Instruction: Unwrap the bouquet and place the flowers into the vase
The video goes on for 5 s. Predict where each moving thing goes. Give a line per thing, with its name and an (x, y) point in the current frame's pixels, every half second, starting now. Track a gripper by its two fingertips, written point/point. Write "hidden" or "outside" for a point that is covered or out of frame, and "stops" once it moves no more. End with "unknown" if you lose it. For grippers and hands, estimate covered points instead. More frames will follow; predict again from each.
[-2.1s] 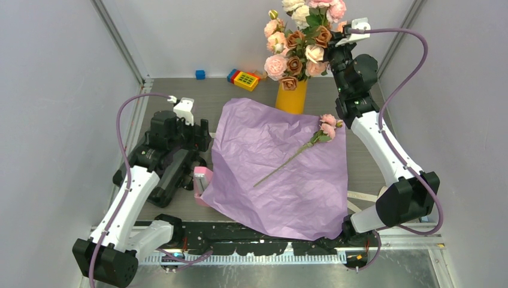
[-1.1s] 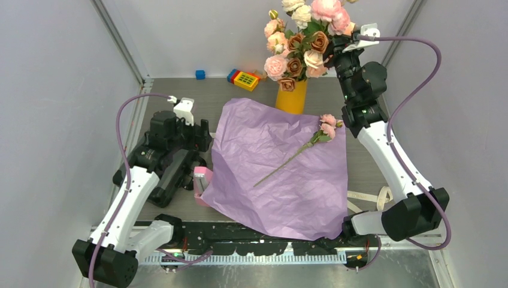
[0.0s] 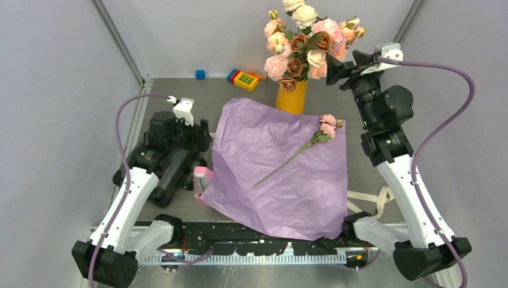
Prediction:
pink rose stem with long green stalk: (302, 149) (302, 149) (302, 149) (302, 149) (302, 149) (302, 149) (302, 148) (311, 139) (337, 114) (354, 77) (342, 46)
robot's right gripper: (328, 55)/(353, 50) (338, 68)/(363, 63) (358, 101)/(376, 111) (337, 116)/(352, 128) (331, 125)/(342, 138) (315, 134)/(322, 144) (315, 137)/(317, 141) (322, 131)/(322, 131) (347, 108)/(347, 108) (357, 71)/(357, 71) (347, 45)/(348, 45)

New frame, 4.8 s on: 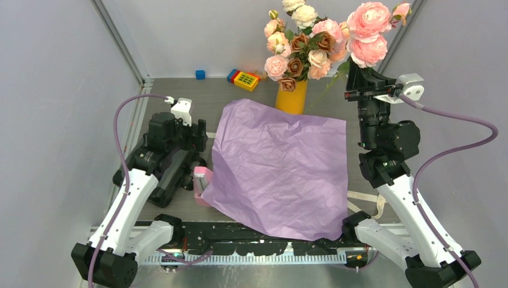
pink rose stem with long green stalk: (360, 51) (323, 41) (300, 43) (304, 43) (311, 47) (312, 54) (310, 60) (311, 62) (310, 66) (310, 72) (311, 76)
robot's right gripper: (355, 55)/(356, 55) (321, 42)/(322, 42) (304, 42)/(305, 42) (308, 38)/(308, 38) (315, 44)/(315, 44) (314, 54)/(314, 54) (313, 63)/(313, 63) (314, 65)/(315, 65) (313, 69)/(313, 69) (308, 74)/(313, 73) (306, 82)/(323, 80)

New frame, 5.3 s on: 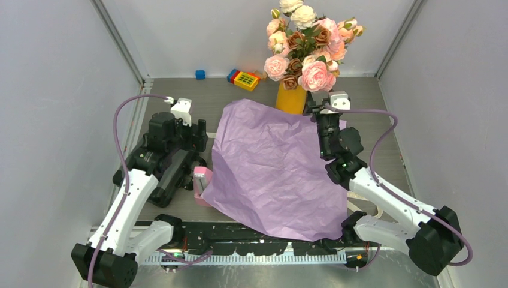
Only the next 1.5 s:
robot's left gripper: (183, 132)/(207, 136) (174, 132)/(199, 133) (157, 130)/(185, 130) (156, 130)/(184, 130)
robot's right gripper: (309, 90)/(329, 87) (324, 107)/(348, 109) (344, 122)/(371, 131) (346, 124)/(373, 133)

